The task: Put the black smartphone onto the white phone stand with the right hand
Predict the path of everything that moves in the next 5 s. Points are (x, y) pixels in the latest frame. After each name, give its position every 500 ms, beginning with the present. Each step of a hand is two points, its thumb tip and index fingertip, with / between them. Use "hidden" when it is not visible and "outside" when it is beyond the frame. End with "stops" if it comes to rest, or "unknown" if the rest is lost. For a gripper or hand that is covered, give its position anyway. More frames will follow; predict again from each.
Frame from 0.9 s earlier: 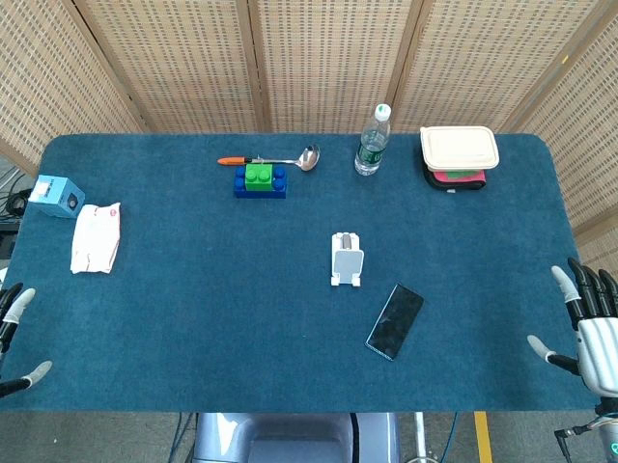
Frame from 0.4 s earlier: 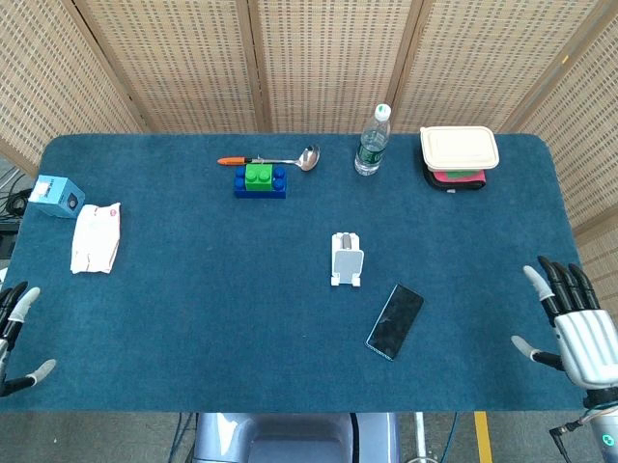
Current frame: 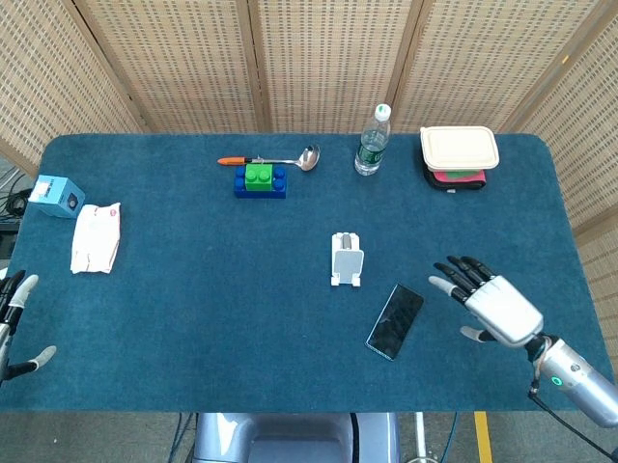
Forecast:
black smartphone: (394, 322) (394, 322) (394, 322) (394, 322) (394, 322) (396, 328) (400, 330) (396, 300) (380, 263) (365, 253) (354, 262)
left robot hand: (55, 348)/(37, 277) (58, 340)/(41, 268) (59, 336)/(42, 266) (60, 336)/(44, 265) (61, 336)/(46, 266) (63, 337)/(48, 266) (64, 337)/(50, 266) (65, 338)/(52, 268) (70, 341)/(59, 271) (67, 340)/(55, 269) (63, 340)/(50, 268)
right robot hand: (462, 329)/(430, 279) (436, 344)/(390, 311) (424, 340)/(377, 313) (419, 332)/(376, 310) (416, 328)/(377, 309) (419, 335)/(381, 314) (423, 336)/(385, 315) (416, 309)/(378, 288) (403, 265)/(359, 258) (389, 248)/(342, 247) (377, 253)/(333, 254)

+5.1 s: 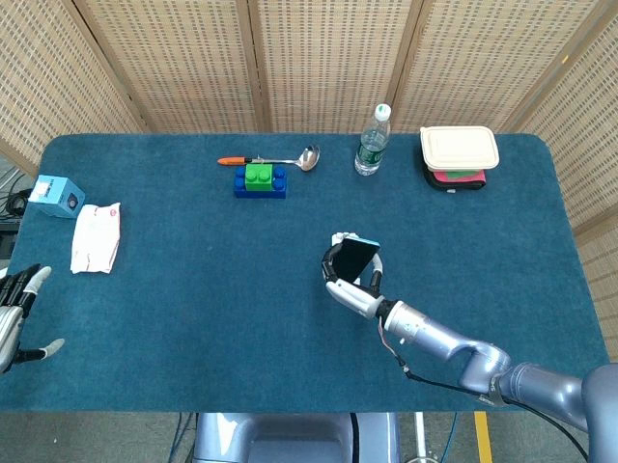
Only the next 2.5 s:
right robot hand: (375, 255)/(331, 257) (381, 253)/(336, 256) (381, 255)/(329, 255) (376, 257)/(320, 253) (364, 261)/(319, 254) (362, 262)/(320, 251)

